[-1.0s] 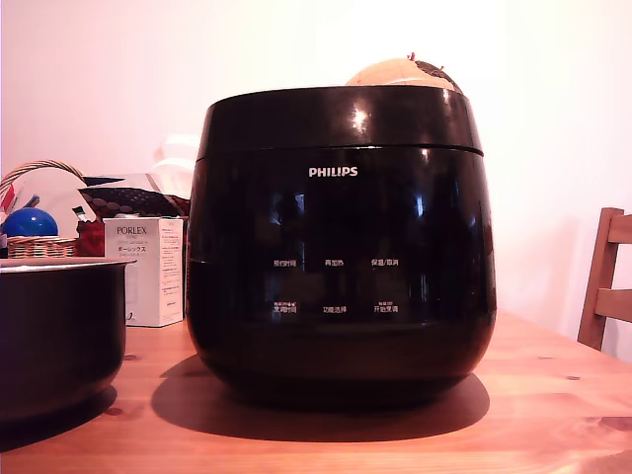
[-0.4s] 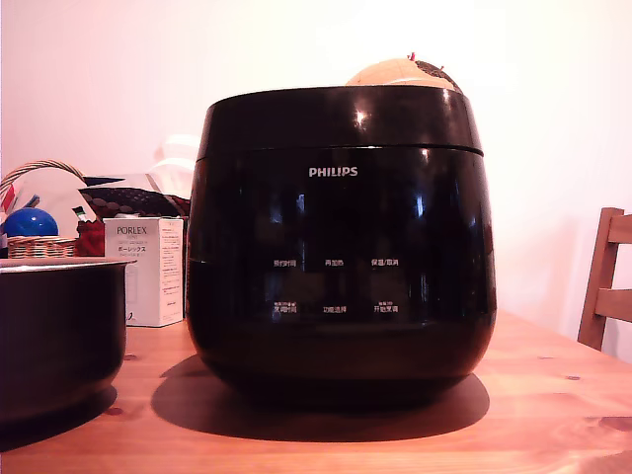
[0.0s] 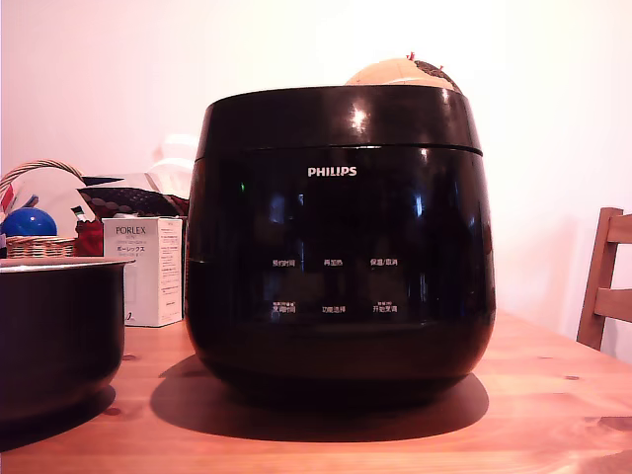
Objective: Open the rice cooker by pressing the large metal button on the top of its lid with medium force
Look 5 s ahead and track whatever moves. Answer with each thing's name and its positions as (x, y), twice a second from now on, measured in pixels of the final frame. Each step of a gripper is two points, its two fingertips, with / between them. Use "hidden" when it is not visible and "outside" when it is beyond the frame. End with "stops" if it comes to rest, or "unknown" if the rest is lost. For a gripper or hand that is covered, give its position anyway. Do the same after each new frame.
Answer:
black rice cooker lid: (339, 120) (339, 120) (339, 120) (339, 120) (339, 120) (339, 120) (339, 120) (339, 120) (338, 113) (338, 89) (338, 77)
black robot gripper: outside outside outside outside (339, 59)/(338, 53) (351, 79)/(350, 74) (354, 97)/(351, 92) (356, 98)/(353, 93) (347, 78)/(344, 73) (316, 27)/(313, 21) outside

